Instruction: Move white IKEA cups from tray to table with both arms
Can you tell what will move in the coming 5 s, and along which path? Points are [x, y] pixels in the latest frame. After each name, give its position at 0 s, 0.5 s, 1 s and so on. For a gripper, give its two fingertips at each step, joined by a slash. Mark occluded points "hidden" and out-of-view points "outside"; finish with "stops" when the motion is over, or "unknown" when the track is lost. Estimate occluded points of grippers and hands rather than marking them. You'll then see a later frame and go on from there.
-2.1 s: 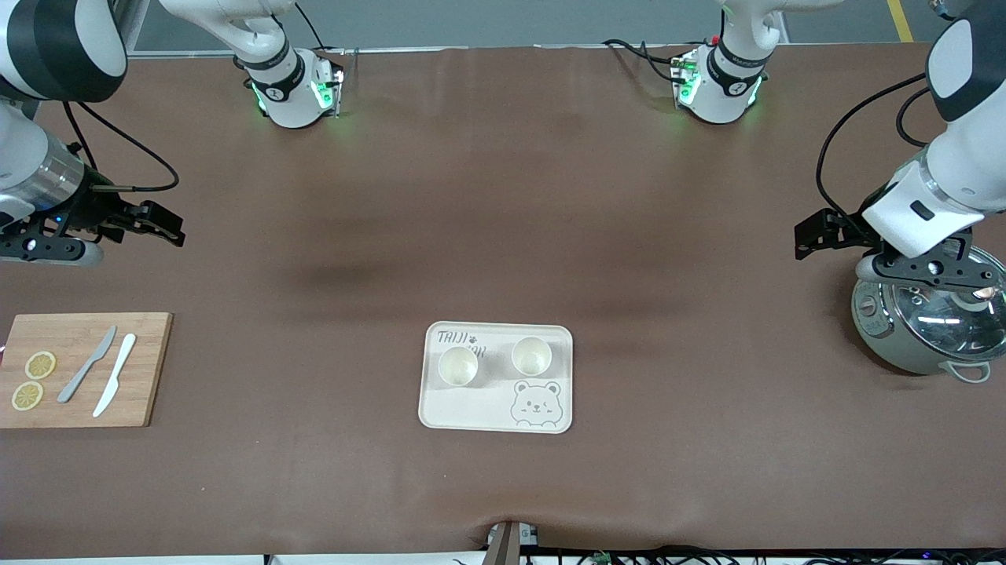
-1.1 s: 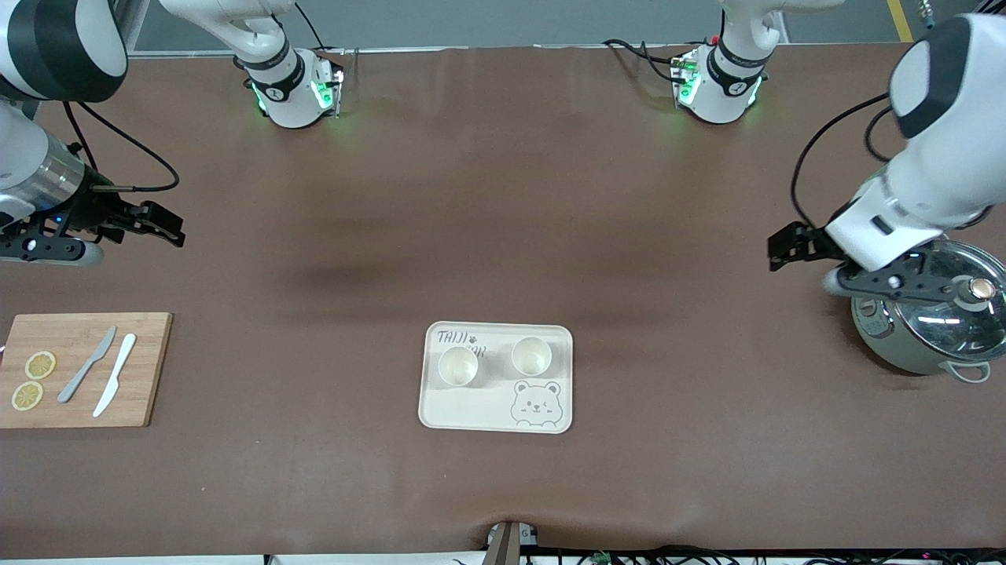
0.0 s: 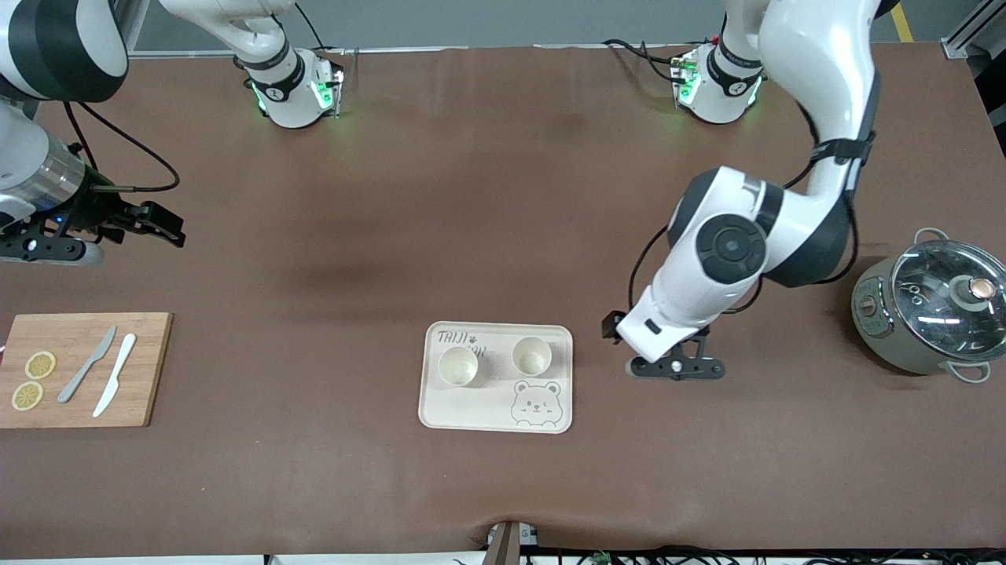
robot's left gripper: [616, 339]/[668, 341] [569, 348]/[619, 349] [546, 349]/[593, 349] [541, 354]/[587, 355] [525, 354]/[570, 354] [523, 354]/[567, 355] [522, 358]/[565, 358] [524, 360]/[568, 360] [531, 363]/[566, 363] [546, 364]/[550, 364] [548, 366]/[550, 366]

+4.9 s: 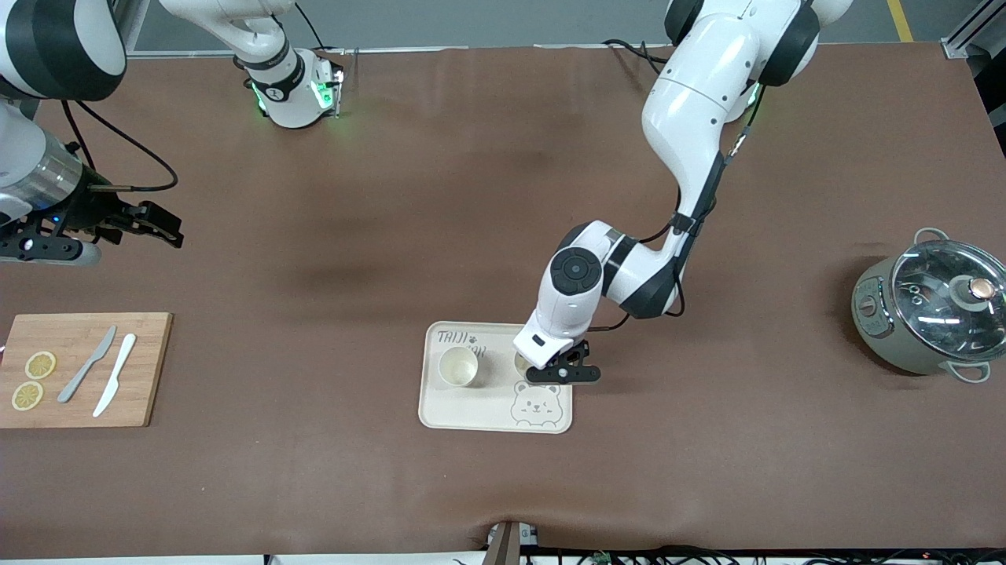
white cup: [533, 356] [554, 352] [597, 337] [645, 312] [681, 302] [705, 297] [713, 292] [723, 284] [720, 277] stops
robot's left gripper: [547, 365]/[549, 365] [558, 364]/[560, 364] [613, 344]/[615, 344] [664, 313]/[666, 313] [703, 308]/[705, 308] [723, 306]/[725, 306] [724, 298]/[726, 298] [738, 290]/[740, 290] [737, 282]/[738, 282] stops
robot's right gripper: [123, 239]/[179, 242] [127, 241]/[183, 243] [225, 257]/[277, 266] [314, 288]/[359, 304] [381, 307]/[422, 328] [409, 324]/[447, 348] [408, 332]/[444, 356] [409, 340]/[443, 365] [414, 342]/[446, 368] [422, 338]/[452, 365] [430, 334]/[459, 361]

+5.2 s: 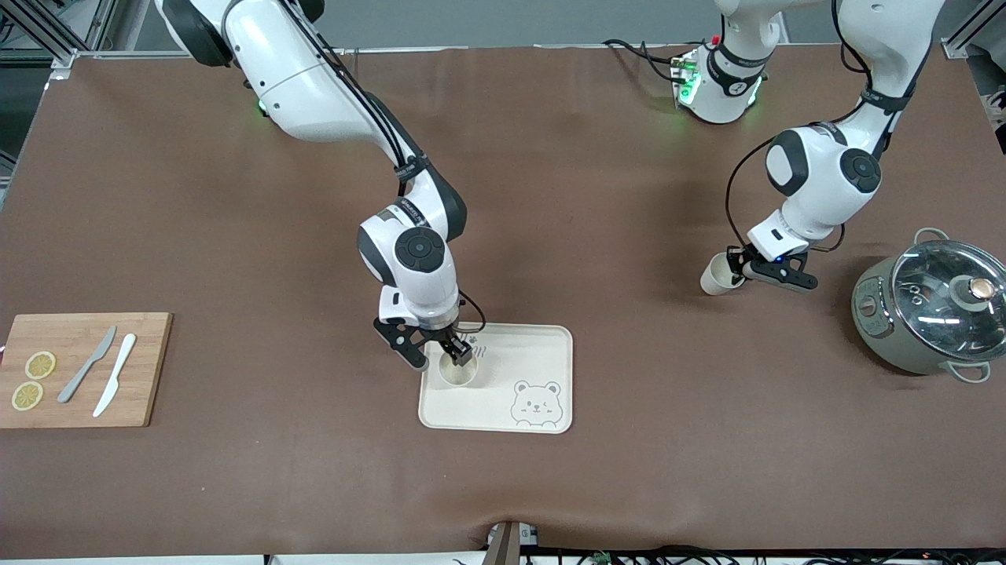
white cup: [459, 366] [457, 364] [455, 358] [451, 358] [446, 357] [397, 334] [293, 291] [216, 267] [194, 268] [218, 282] [234, 298]
robot's left gripper: [734, 282]/[736, 283] [734, 284]/[737, 285] [728, 283]/[744, 288] [724, 282]/[753, 291] [726, 281]/[760, 292] [733, 279]/[775, 294] [741, 291]/[785, 304] [708, 313]/[755, 320] [689, 306]/[739, 311] [707, 293]/[763, 296] [757, 284]/[817, 286]
robot's right gripper: [432, 337]/[457, 360] [437, 343]/[452, 356] [444, 350]/[446, 351] [443, 351]/[445, 352] [436, 348]/[437, 350] [382, 324]/[384, 325] [269, 282]/[272, 283] [184, 261]/[186, 261] [182, 272]/[184, 272] [200, 284]/[201, 284] [219, 299]/[221, 299]

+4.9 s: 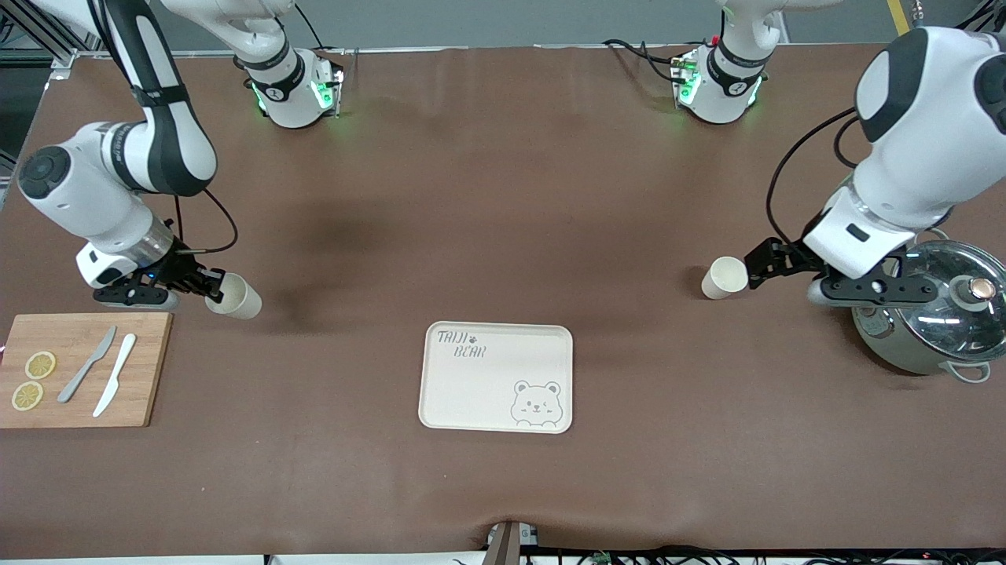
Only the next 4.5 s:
white cup: [233, 297] [249, 311] [261, 319] stops
robot's left gripper: [752, 285]/[812, 287] [783, 285]/[844, 289] [783, 272]/[843, 280] [781, 270]/[841, 279] [787, 270]/[847, 279] [789, 264]/[850, 273] stops
robot's right gripper: [217, 298]/[219, 298] [232, 312]/[234, 312] [245, 319]/[247, 319] [250, 323]/[252, 323] [246, 323]/[257, 324] [228, 319]/[268, 322] [208, 290]/[250, 292] [151, 219]/[202, 218] [78, 146]/[142, 145] [63, 141]/[129, 137]

